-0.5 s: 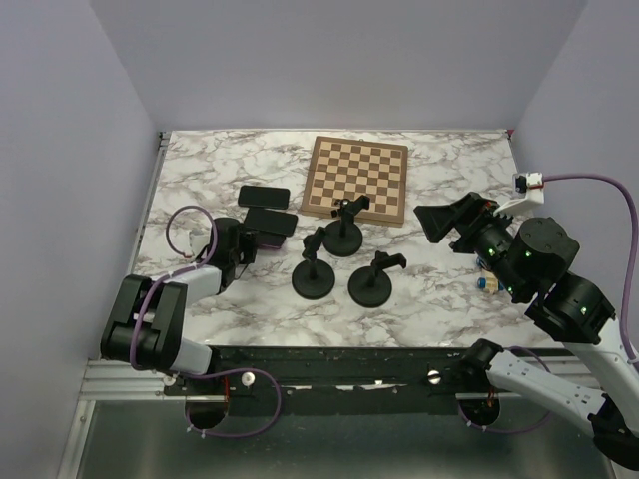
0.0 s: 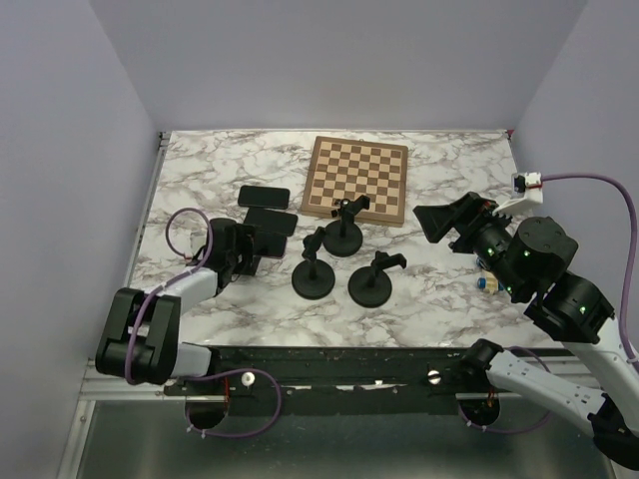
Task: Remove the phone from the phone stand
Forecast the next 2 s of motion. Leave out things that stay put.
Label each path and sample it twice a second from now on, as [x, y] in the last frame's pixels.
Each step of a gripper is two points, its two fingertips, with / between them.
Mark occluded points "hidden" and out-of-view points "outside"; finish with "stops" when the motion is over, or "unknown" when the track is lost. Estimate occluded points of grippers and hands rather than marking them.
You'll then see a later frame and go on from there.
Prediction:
robot's left gripper: [257, 254]/[258, 226] [243, 239]/[246, 209] [200, 180]/[224, 167] [175, 194]/[211, 198] [153, 204]/[193, 211]
robot's right gripper: [417, 206]/[447, 212] [414, 206]/[444, 212] [414, 205]/[445, 212] [424, 202]/[457, 211] [472, 198]/[501, 204]

